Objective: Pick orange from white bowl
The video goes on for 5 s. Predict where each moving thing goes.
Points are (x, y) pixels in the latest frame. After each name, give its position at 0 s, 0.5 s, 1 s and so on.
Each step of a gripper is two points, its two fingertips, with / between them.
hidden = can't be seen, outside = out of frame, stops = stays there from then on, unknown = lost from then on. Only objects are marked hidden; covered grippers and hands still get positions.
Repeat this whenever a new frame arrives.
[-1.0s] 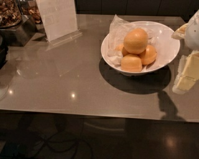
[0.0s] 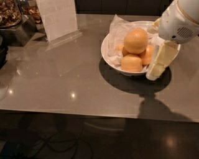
robot gripper: (150, 78)/(148, 31) (140, 72)/(139, 28) (140, 71)/(139, 28) (139, 64)/(142, 25) (139, 57)/(144, 22) (138, 58)/(143, 24) (132, 60)/(138, 27) (129, 60)/(135, 29) (126, 57)/(134, 30) (127, 53)/(134, 31) (127, 52)/(134, 32)

